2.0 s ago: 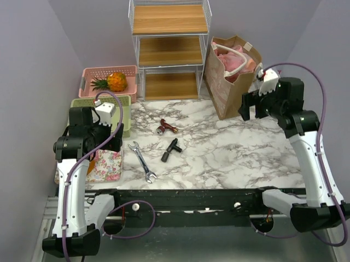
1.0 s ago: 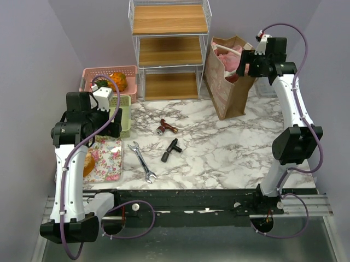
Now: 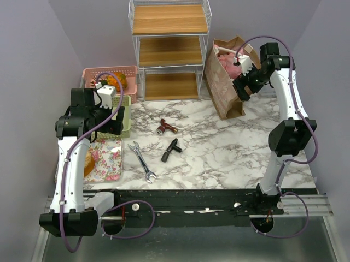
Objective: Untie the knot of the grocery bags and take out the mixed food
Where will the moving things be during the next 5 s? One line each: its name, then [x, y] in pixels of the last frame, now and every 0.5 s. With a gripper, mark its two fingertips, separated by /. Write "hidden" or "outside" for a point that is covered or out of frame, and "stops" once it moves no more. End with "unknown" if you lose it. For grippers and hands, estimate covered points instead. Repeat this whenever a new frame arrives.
brown paper bag: [231, 77] [231, 77] [231, 77] [231, 77] [231, 77] [231, 77] [237, 105] [238, 112] stops
pink plastic bag of food: [234, 65] [234, 64] [234, 64] [235, 64] [235, 64] [235, 64] [242, 92] [243, 100] stops
robot's left gripper: [102, 122]/[123, 127] [105, 120]/[126, 125] [106, 120]/[127, 125] [115, 114]/[134, 123] [125, 113]/[142, 124] [126, 118]/[142, 130] [131, 116]/[146, 129] [133, 115]/[148, 128] [131, 111]/[146, 125] [130, 110]/[146, 124] [154, 101]/[166, 119]
robot's right gripper: [239, 100]/[250, 89] [236, 93]/[248, 82] [231, 93]/[243, 81] [239, 99]/[242, 93] [232, 96]/[237, 78] [232, 98]/[232, 97] [247, 140]/[249, 121] [236, 91]/[250, 79] [238, 88]/[250, 85] [237, 89]/[248, 84] [241, 88]/[247, 84]

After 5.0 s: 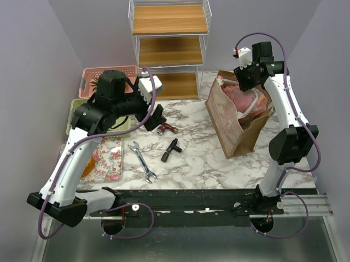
robot's left gripper: [154, 100]/[166, 119] [189, 76]/[199, 100] [222, 44]/[233, 67] [227, 59]/[234, 78] [230, 70]/[231, 73] [228, 67]/[230, 70] [203, 56]/[219, 74] [179, 77]/[196, 90] [164, 84]/[180, 98] [166, 87]/[180, 103] [167, 89]/[181, 105]
robot's right gripper: [241, 88]/[247, 84] [245, 79]/[245, 79] [242, 78]/[243, 78] [243, 75]/[244, 75] [237, 78]/[244, 75] [244, 86]/[254, 85] [238, 88]/[240, 88] [209, 103]/[212, 99] [205, 99]/[216, 90] [233, 93]/[252, 85] [222, 98]/[236, 88]

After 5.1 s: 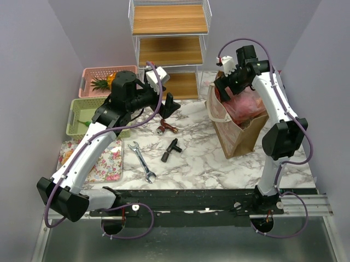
brown paper bag: [238, 112] [238, 112] [238, 112] [238, 112] [238, 112] [238, 112] [238, 112] [238, 112] [239, 112] [240, 110] [238, 96]
pink plastic bag of food: [243, 103] [241, 104] [240, 93] [237, 76] [212, 75] [189, 103] [164, 111] [160, 113] [158, 116] [156, 119] [154, 119]
robot's left gripper: [167, 89]/[181, 105] [165, 90]/[179, 106] [166, 87]/[180, 103] [177, 63]/[187, 87] [176, 43]/[188, 77] [175, 96]/[179, 106] [157, 105]/[158, 106] [153, 105]/[154, 105] [150, 109]/[150, 110] [148, 112]/[148, 113] [144, 110]/[145, 111]
robot's right gripper: [221, 100]/[235, 90] [223, 101]/[225, 100] [234, 82]/[234, 82] [239, 64]/[240, 64] [208, 71]/[208, 70] [183, 97]/[183, 96] [202, 77]/[219, 55] [224, 90]/[235, 71] [225, 87]/[232, 69] [232, 68]/[233, 67] [231, 54]/[231, 53]

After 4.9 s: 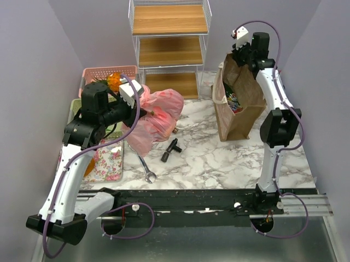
brown paper bag: [238, 98] [234, 85] [232, 79] [232, 77] stops
pink plastic bag of food: [154, 118] [152, 124] [163, 128] [181, 131] [200, 135] [204, 139] [200, 136] [201, 138] [205, 141] [204, 141] [200, 142]
robot's left gripper: [146, 110]/[146, 111] [145, 113]/[145, 113] [145, 119]/[146, 119] [162, 117]/[163, 118] [201, 123]/[201, 124] [201, 126]/[200, 143] [177, 117]/[181, 133] [169, 114]/[172, 121] [189, 127]/[190, 139] [195, 129]/[196, 136] [180, 122]/[180, 122]
robot's right gripper: [232, 56]/[233, 56] [227, 44]/[227, 44] [224, 31]/[234, 29] [233, 16]/[257, 7] [228, 87]/[245, 75] [226, 129]/[236, 118] [206, 130]/[213, 119] [206, 147]/[206, 146] [211, 147]/[211, 147] [212, 144]/[212, 144] [224, 141]/[224, 140]

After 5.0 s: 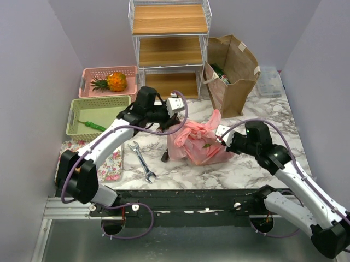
pink plastic bag of food: [200, 142] [202, 147] [203, 148] [206, 143] [208, 136] [211, 129] [223, 136] [223, 137] [213, 134] [206, 144] [203, 147]
robot's left gripper: [180, 122]/[180, 122] [184, 131]/[184, 131] [184, 133]/[184, 133] [169, 126]/[170, 130] [194, 117]/[197, 129] [173, 110]/[173, 111] [178, 130]/[178, 131] [209, 120]/[213, 136] [201, 121]/[201, 121] [202, 154]/[202, 154] [202, 154]/[202, 154]
robot's right gripper: [224, 141]/[224, 140] [217, 149]/[223, 133] [215, 141]/[218, 136] [219, 131]/[219, 131] [213, 130]/[214, 130] [228, 116]/[228, 116] [236, 126]/[236, 126] [234, 122]/[235, 122] [234, 116]/[236, 115] [223, 119]/[236, 108] [214, 117]/[221, 108]

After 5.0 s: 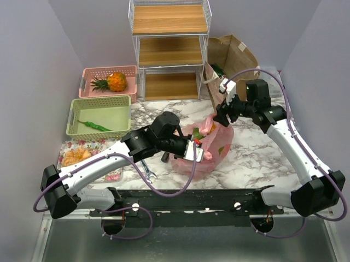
pink plastic bag of food: [203, 147] [204, 139] [202, 141] [201, 142] [202, 139] [204, 136] [204, 136] [205, 136] [205, 136] [206, 135] [201, 143]
robot's left gripper: [202, 153]/[202, 154] [190, 159]/[186, 173] [171, 109]/[180, 130] [194, 113]/[200, 127] [189, 107]/[189, 107] [172, 105]/[178, 119] [181, 129]/[179, 151] [192, 131]/[189, 153] [201, 136]/[197, 153] [181, 131]/[181, 131] [173, 141]/[173, 156]
robot's right gripper: [214, 118]/[221, 108] [214, 103]/[214, 103] [214, 107]/[215, 106] [214, 108]/[214, 107] [238, 105]/[238, 105] [233, 110]/[244, 96] [225, 150]/[225, 128] [211, 162]/[210, 146] [215, 139]/[215, 138] [218, 134]/[218, 133] [218, 137]/[218, 137]

